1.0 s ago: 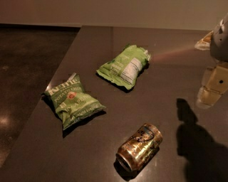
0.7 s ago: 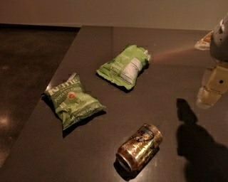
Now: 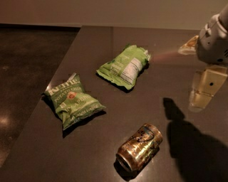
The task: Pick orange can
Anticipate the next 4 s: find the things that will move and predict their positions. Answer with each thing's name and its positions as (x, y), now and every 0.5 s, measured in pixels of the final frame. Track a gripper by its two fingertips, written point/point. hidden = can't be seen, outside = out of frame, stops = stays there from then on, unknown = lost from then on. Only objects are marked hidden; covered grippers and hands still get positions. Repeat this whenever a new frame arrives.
orange can: (139, 148) (139, 148) (139, 148) (139, 148) (139, 148) (139, 148) (139, 144) (139, 138) (142, 125)
robot gripper: (179, 52)/(194, 110) (162, 70)/(190, 133) (145, 88)/(186, 155) (133, 104)/(179, 169) (128, 117)/(166, 168) (124, 131)/(153, 167) (124, 133)/(148, 162) (125, 129)/(147, 156) (130, 116)/(151, 141)

